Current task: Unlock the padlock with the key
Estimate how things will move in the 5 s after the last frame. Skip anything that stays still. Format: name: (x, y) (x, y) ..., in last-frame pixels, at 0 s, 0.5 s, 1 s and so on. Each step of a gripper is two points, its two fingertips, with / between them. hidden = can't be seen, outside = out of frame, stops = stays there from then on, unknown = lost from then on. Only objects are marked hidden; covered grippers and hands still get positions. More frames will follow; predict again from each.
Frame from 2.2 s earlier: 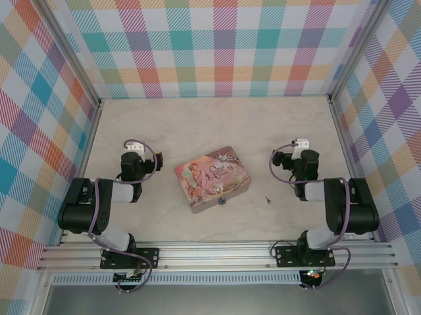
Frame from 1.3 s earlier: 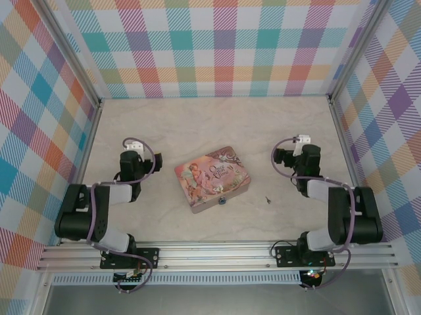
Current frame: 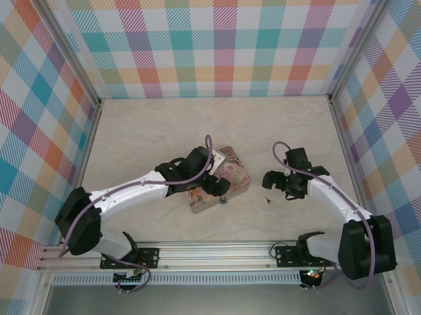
pink illustrated tin box: (212, 179) (212, 178) (209, 171) (206, 162) (204, 156) stops
small blue padlock: (223, 200) (223, 199) (221, 189) (219, 178) (216, 173) stops
small metal key: (268, 200) (268, 200) (268, 200) (268, 200) (268, 200) hidden hidden (241, 155) (236, 153) hidden hidden
robot's left gripper: (210, 172)/(226, 184) (214, 170)/(227, 178) (212, 162)/(223, 170) (206, 148)/(217, 155) (206, 143)/(217, 151) (198, 137)/(212, 144) (190, 144)/(205, 151) (195, 144)/(208, 147) (221, 148)/(231, 150) (227, 148)/(233, 148) (230, 147)/(231, 147)
robot's right gripper: (267, 184)/(289, 190) (265, 186)/(287, 191) (265, 188)/(287, 193) (264, 195)/(279, 199) (265, 200)/(272, 202) (268, 202)/(270, 202) (264, 199)/(265, 199) (249, 170)/(249, 170) (236, 153)/(236, 154) (232, 154)/(232, 154) (229, 153)/(230, 153)

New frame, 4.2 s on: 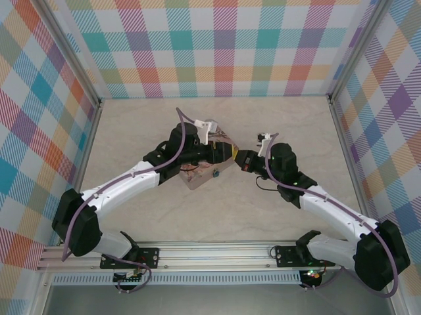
small blue padlock: (216, 173) (216, 173) (216, 173) (216, 173) (216, 173) (216, 173) (216, 173) (216, 173) (216, 173) (216, 173) (208, 171)
small metal key: (233, 151) hidden hidden (230, 139) (231, 140) hidden hidden hidden (238, 153) stops
robot's left gripper: (225, 148)/(234, 149) (228, 147)/(232, 148) (229, 147)/(230, 147) (227, 136)/(227, 136) (231, 136)/(231, 136) (232, 138)/(232, 138) (232, 138)/(232, 138) (212, 126)/(227, 136) (158, 161)/(182, 157) (168, 172)/(190, 166) (162, 169)/(182, 163)
robot's right gripper: (233, 154)/(233, 154) (231, 153)/(231, 154) (229, 154)/(230, 154) (238, 145)/(242, 143) (233, 148)/(233, 142) (229, 145)/(229, 141) (229, 144)/(228, 143) (232, 147)/(232, 147) (239, 154)/(239, 154) stops

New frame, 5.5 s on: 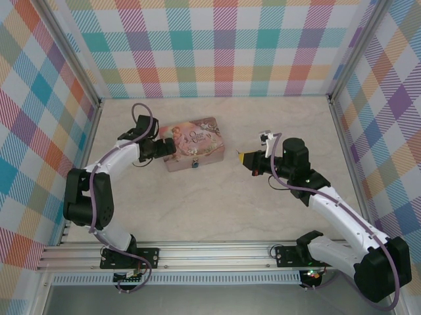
small metal key: (238, 153) (225, 147) (213, 139) (208, 134) (210, 138) (210, 143) (209, 148) stops
robot's left gripper: (150, 155)/(170, 149) (160, 153)/(178, 151) (184, 171)/(199, 172) (184, 170)/(200, 170) (183, 169)/(199, 170) (183, 170)/(199, 172) (184, 177)/(199, 179) (184, 175)/(199, 177) (187, 172)/(199, 174) (191, 170)/(200, 171) (193, 170)/(200, 171)
robot's right gripper: (240, 156)/(240, 156) (231, 157)/(231, 157) (213, 138)/(213, 138) (210, 137)/(210, 137) (210, 140)/(210, 140) (211, 146)/(211, 146) (210, 152)/(210, 152) stops

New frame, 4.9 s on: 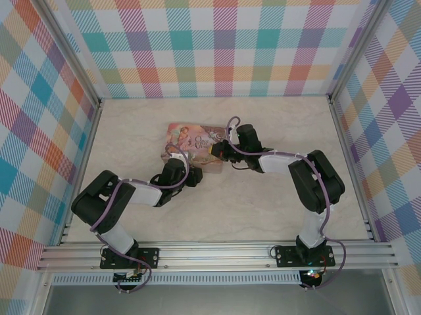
small metal key: (209, 148) (209, 149) (210, 152) (215, 166) (218, 177) (216, 174) (213, 169) stops
robot's left gripper: (192, 170)/(200, 171) (193, 171)/(199, 171) (194, 171)/(198, 171) (196, 170)/(200, 168) (202, 165)/(206, 163) stops
robot's right gripper: (209, 152)/(210, 152) (209, 152)/(210, 152) (211, 154)/(211, 154) (222, 169)/(222, 169) (219, 180)/(219, 180) (217, 176)/(217, 176) (214, 172)/(214, 172) stops

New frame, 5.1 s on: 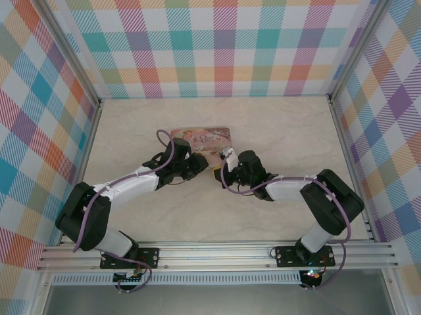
robot's left gripper: (204, 167)/(207, 165) (204, 167)/(207, 165) (204, 166)/(207, 164) (204, 166)/(207, 164) (205, 166)/(207, 164) (205, 165)/(208, 163) (205, 166)/(208, 163) (206, 165)/(209, 162) (207, 168)/(210, 166) (203, 167)/(213, 160) (189, 173)/(199, 164)

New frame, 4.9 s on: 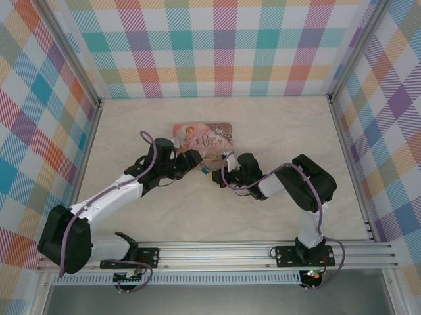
robot's left gripper: (191, 167)/(201, 158) (190, 176)/(196, 168) (195, 175)/(198, 169) (197, 175)/(200, 170) (199, 172)/(200, 169) (200, 170)/(201, 168) stops
robot's right gripper: (210, 174)/(210, 174) (206, 176)/(206, 175) (204, 175)/(204, 175) (204, 175)/(204, 175) (204, 174)/(204, 175) (203, 173)/(205, 174) (205, 168)/(211, 169) (218, 158)/(236, 151) (231, 160)/(252, 149) (220, 181)/(232, 160) (210, 183)/(214, 171)

